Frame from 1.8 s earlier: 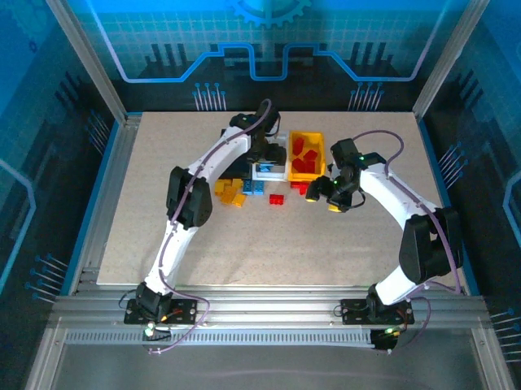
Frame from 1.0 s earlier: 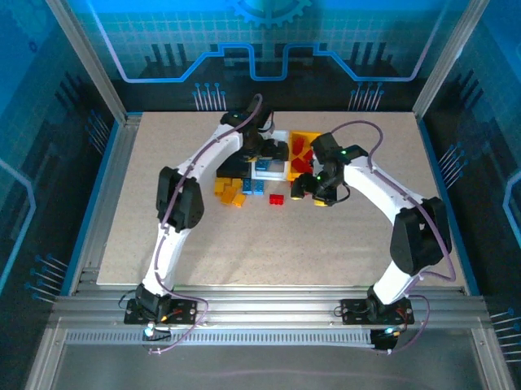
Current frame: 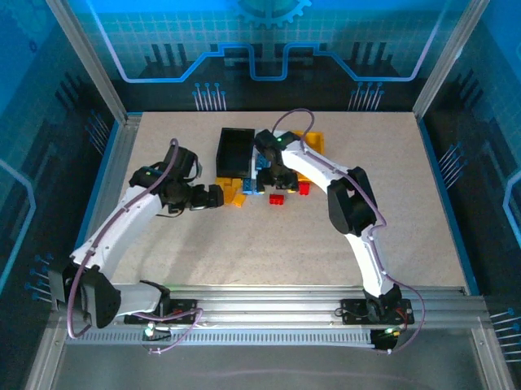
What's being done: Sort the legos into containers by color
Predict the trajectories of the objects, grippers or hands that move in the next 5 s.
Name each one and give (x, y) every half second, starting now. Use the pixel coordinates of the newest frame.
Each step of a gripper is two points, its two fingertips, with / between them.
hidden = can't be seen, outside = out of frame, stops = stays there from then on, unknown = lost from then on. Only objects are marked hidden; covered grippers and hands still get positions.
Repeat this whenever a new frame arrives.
red lego brick: (277, 199) (276, 199) (276, 198) (281, 189) (295, 169) (305, 153) (304, 154) stops
robot's left gripper: (189, 205)/(218, 201) (186, 208)/(216, 204) (185, 210)/(214, 206) (188, 211)/(216, 206) (195, 215)/(222, 208) (197, 212)/(224, 205) (199, 212)/(226, 205) (199, 210)/(225, 203) (212, 198)/(232, 194) (219, 198)/(236, 195) (221, 197)/(235, 195)
robot's right gripper: (265, 192)/(287, 191) (265, 199)/(284, 198) (269, 198)/(282, 198) (276, 182)/(289, 183) (306, 150)/(318, 154) (298, 146)/(312, 152) (301, 148)/(319, 156) (291, 183)/(312, 184) (291, 189)/(312, 191) (301, 190)/(321, 193) (299, 190)/(320, 193)

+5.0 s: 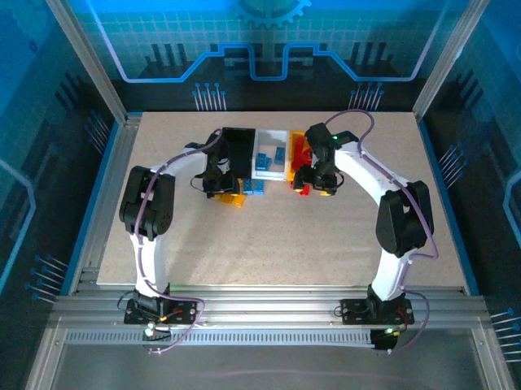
yellow lego brick: (229, 195) (222, 201) (223, 196) (254, 167) (262, 136) (239, 142) (230, 155) stops
robot's left gripper: (221, 197)/(235, 195) (218, 205)/(226, 204) (221, 196)/(229, 194) (261, 157)/(267, 153) (260, 137)/(266, 133) (234, 144)/(242, 138) (231, 147)/(243, 140) (210, 178)/(225, 176) (209, 185)/(224, 186) (214, 185)/(222, 185) (212, 185)/(220, 185)
robot's right gripper: (299, 190)/(320, 193) (297, 191)/(318, 195) (297, 195)/(317, 199) (308, 194)/(328, 199) (318, 203)/(337, 208) (317, 205)/(336, 210) (314, 204)/(334, 210) (296, 209)/(315, 213) (295, 207)/(315, 211) (291, 202)/(311, 205) (285, 207)/(305, 209)

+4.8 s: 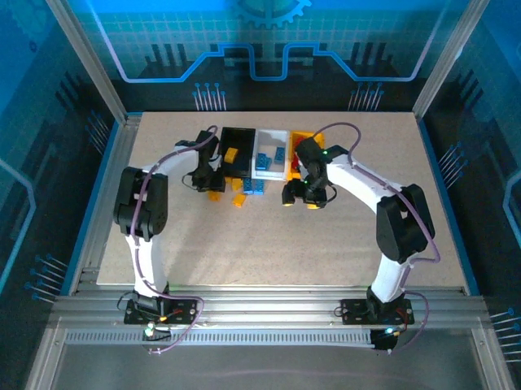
yellow lego brick: (214, 194) (225, 182) (236, 170) (240, 165) hidden hidden hidden hidden (240, 165) stops
yellow lego brick: (239, 199) (239, 199) (239, 199) (239, 199) (239, 199) (239, 199) (238, 200) (238, 202) hidden (235, 147) (239, 148)
robot's left gripper: (212, 191)/(220, 191) (219, 152)/(227, 151) (227, 153)/(237, 150) (225, 164)/(241, 161) (230, 200)/(246, 202) (232, 204)/(246, 208) (233, 201)/(244, 204) (231, 205)/(240, 207) (219, 169)/(228, 168) (233, 149)/(242, 148) (236, 154)/(246, 153)
robot's right gripper: (288, 204)/(307, 207) (284, 205)/(304, 207) (295, 207)/(316, 208) (295, 206)/(315, 208) (298, 212)/(319, 215) (300, 213)/(320, 217) (295, 208)/(315, 211) (295, 209)/(315, 212) (293, 207)/(313, 210) (302, 209)/(323, 213) (309, 209)/(329, 213)

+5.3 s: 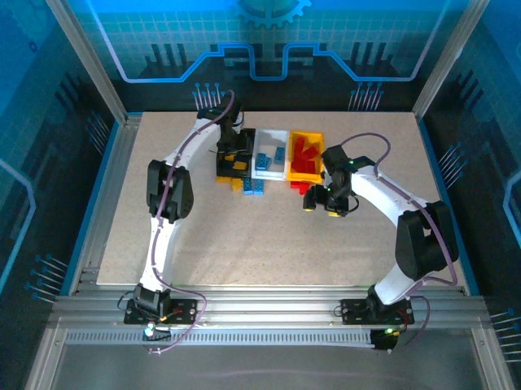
yellow lego brick: (237, 184) (237, 184) hidden hidden (237, 184) (235, 188) (227, 200) (226, 195) (225, 190) hidden (240, 155)
robot's left gripper: (235, 154)/(246, 153) (220, 180)/(231, 179) (226, 192)/(237, 191) (232, 187)/(242, 185) (234, 183)/(242, 182) (233, 186)/(238, 186) (221, 205)/(231, 204) (221, 207)/(231, 206) (222, 205)/(229, 205) (225, 162)/(233, 162) (230, 155)/(242, 153)
robot's right gripper: (308, 209)/(328, 213) (296, 209)/(316, 213) (290, 207)/(310, 211) (297, 212)/(317, 215) (296, 205)/(316, 208) (295, 205)/(316, 209) (294, 209)/(314, 212) (291, 209)/(311, 212) (290, 210)/(310, 213) (291, 209)/(311, 212) (301, 202)/(322, 206)

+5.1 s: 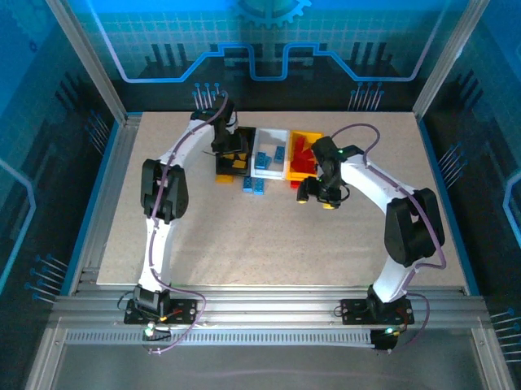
red lego brick: hidden (304, 188) (304, 188) (307, 188) (306, 170) (304, 155) (305, 159) (305, 162) hidden hidden hidden
robot's left gripper: (229, 154)/(242, 152) (219, 159)/(237, 157) (207, 173)/(227, 171) (204, 183)/(225, 181) (207, 189)/(228, 186) (205, 203)/(228, 198) (201, 197)/(226, 190) (206, 186)/(231, 181) (213, 175)/(235, 170) (211, 181)/(235, 177) (211, 180)/(232, 178)
robot's right gripper: (303, 201)/(323, 206) (298, 193)/(317, 196) (295, 188)/(312, 189) (302, 189)/(311, 189) (304, 189)/(312, 189) (301, 153)/(309, 155) (299, 157)/(313, 161) (305, 166)/(321, 170) (306, 171)/(322, 176) (303, 173)/(319, 178) (299, 175)/(316, 180)

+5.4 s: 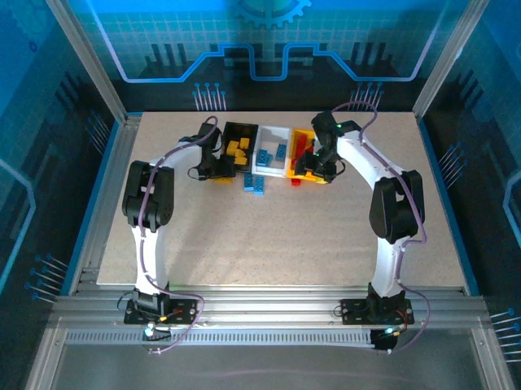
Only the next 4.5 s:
yellow lego brick: (223, 179) (218, 191) (218, 202) (218, 202) (216, 201) hidden hidden (240, 150) stops
robot's left gripper: (213, 177)/(230, 176) (208, 193)/(224, 191) (205, 198)/(226, 196) (208, 205)/(229, 206) (209, 205)/(226, 206) (213, 181)/(231, 181) (226, 149)/(244, 148) (225, 148)/(248, 146) (210, 160)/(237, 157) (206, 171)/(233, 168)
robot's right gripper: (299, 176)/(316, 181) (298, 176)/(314, 180) (292, 183)/(309, 187) (293, 187)/(310, 191) (293, 187)/(310, 191) (298, 185)/(315, 188) (296, 187)/(312, 188) (292, 189)/(307, 189) (290, 186)/(304, 187) (292, 185)/(300, 185)

